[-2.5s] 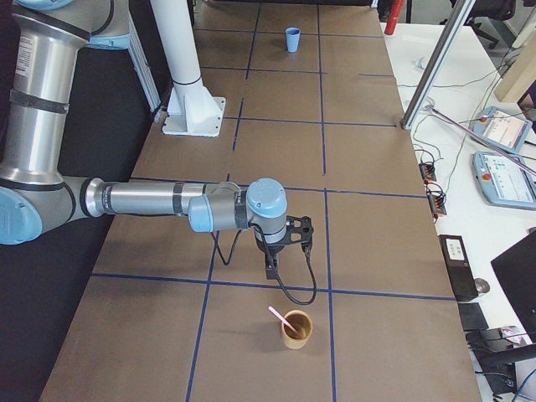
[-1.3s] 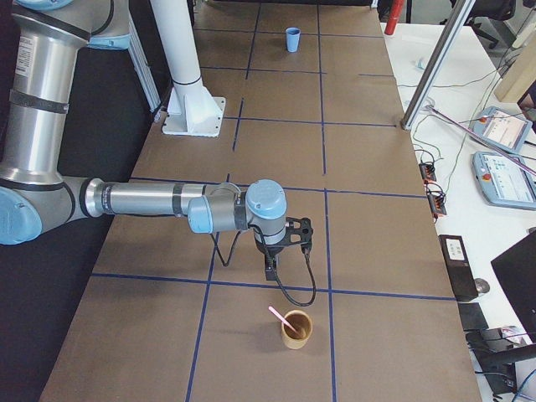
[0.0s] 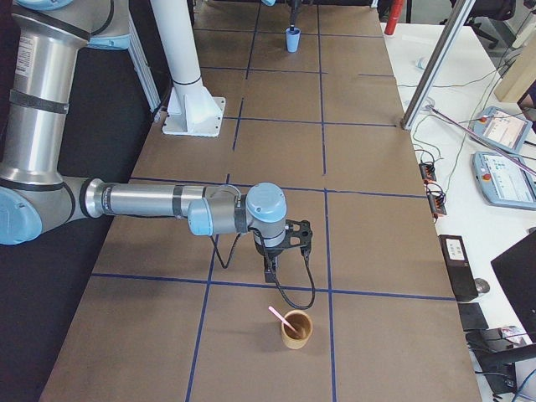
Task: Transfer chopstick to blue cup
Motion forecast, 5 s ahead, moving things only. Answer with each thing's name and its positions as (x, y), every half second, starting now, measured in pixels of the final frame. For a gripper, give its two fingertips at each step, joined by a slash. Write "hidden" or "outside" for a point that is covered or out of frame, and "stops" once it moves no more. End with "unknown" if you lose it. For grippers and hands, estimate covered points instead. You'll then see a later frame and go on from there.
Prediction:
blue cup: (292, 39) (297, 47) (302, 55) (299, 70) (290, 94) (282, 109) stops
robot's left gripper: (291, 24)/(290, 30) (289, 33)/(289, 34) (299, 43)/(299, 43) (295, 78)/(295, 78) (287, 94)/(287, 95) (279, 101)/(279, 102) (278, 102)/(278, 104) (281, 93)/(282, 99) (281, 83)/(284, 90) stops
robot's right gripper: (272, 248)/(272, 276) (272, 247)/(272, 276) (272, 245)/(272, 274) (273, 244)/(273, 272) (274, 242)/(275, 270) (273, 239)/(274, 268) (272, 238)/(273, 266) (273, 241)/(273, 270) (280, 267)/(270, 297) (285, 290)/(271, 319) (281, 301)/(267, 329)

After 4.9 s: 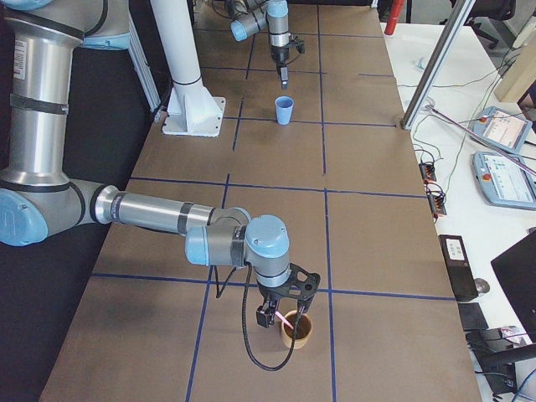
pink chopstick: (286, 322) (286, 322) (288, 323) (290, 320) (290, 306) (290, 291) (290, 270) (289, 208) (288, 147) (286, 90) hidden
robot's left gripper: (280, 81)/(283, 88) (280, 79)/(283, 86) (280, 79)/(283, 86) (281, 79)/(284, 85) (281, 79)/(284, 85) (281, 80)/(284, 86) (282, 81)/(284, 86) (293, 70)/(296, 73) (303, 59)/(307, 62) (305, 58)/(309, 59) (304, 56)/(309, 57)
robot's right gripper: (282, 298)/(269, 326) (278, 299)/(265, 325) (287, 303)/(278, 320) (285, 308)/(281, 317) (281, 306)/(279, 310) (284, 294)/(282, 297) (269, 251)/(268, 254) (289, 158)/(288, 160) (284, 92)/(284, 94) (279, 81)/(279, 82) (277, 89)/(277, 91)

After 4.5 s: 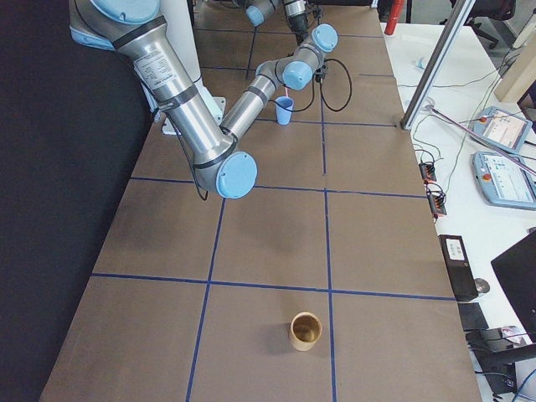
pink chopstick: (286, 90) hidden hidden hidden hidden (287, 107) stops
robot's left gripper: (305, 58)/(309, 59) (305, 56)/(309, 58) (308, 44)/(311, 46) (312, 24)/(311, 28) (314, 7)/(310, 12) outside outside outside stops
robot's right gripper: (280, 80)/(279, 82) (277, 89)/(277, 90) (281, 91)/(280, 99) (306, 124)/(301, 145) (317, 208)/(320, 234) (319, 243)/(325, 272) (318, 247)/(324, 276) stops

